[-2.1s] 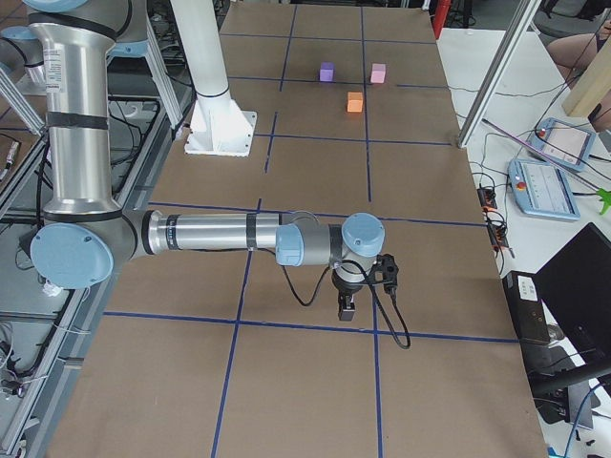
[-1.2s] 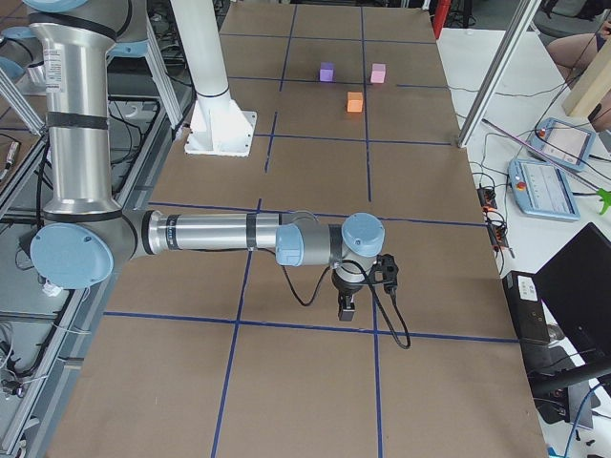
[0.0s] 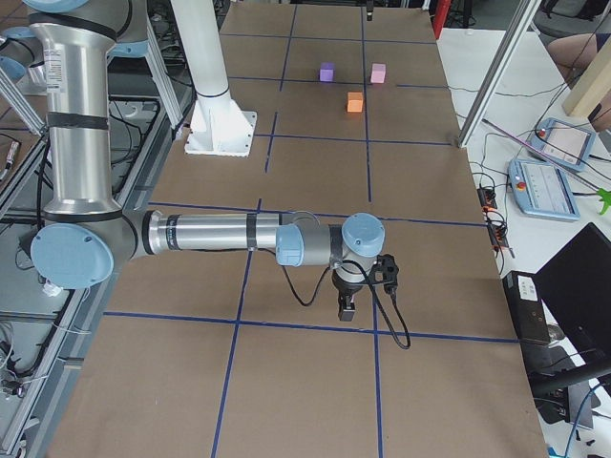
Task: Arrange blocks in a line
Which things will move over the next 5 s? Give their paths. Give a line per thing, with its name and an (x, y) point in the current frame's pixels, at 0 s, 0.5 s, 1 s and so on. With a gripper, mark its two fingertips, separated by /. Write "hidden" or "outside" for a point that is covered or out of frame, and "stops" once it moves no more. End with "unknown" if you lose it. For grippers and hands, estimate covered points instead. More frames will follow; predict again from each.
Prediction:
orange block: (355, 102) (355, 102) (355, 102) (355, 102) (355, 102) (355, 102) (357, 93) (359, 83) (358, 67) (356, 57) (357, 62)
robot's left gripper: (365, 16)/(364, 24) (362, 48)/(359, 56) (355, 68)/(351, 76) (351, 86)/(349, 96) (350, 90)/(351, 101) (349, 96)/(349, 107) (349, 101)/(349, 109) (351, 95)/(352, 100) (354, 64)/(354, 70) (349, 57)/(348, 62) (351, 63)/(351, 68)

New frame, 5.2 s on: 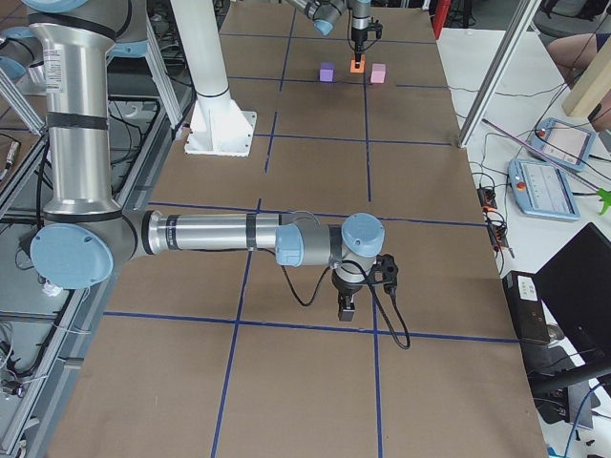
robot's left gripper: (352, 65)/(351, 70) (350, 69)/(350, 74) (349, 71)/(349, 76) (349, 72)/(349, 77) (349, 72)/(349, 78) (351, 67)/(350, 75) (358, 42)/(359, 49) (366, 24)/(364, 33) outside/(364, 3) outside outside

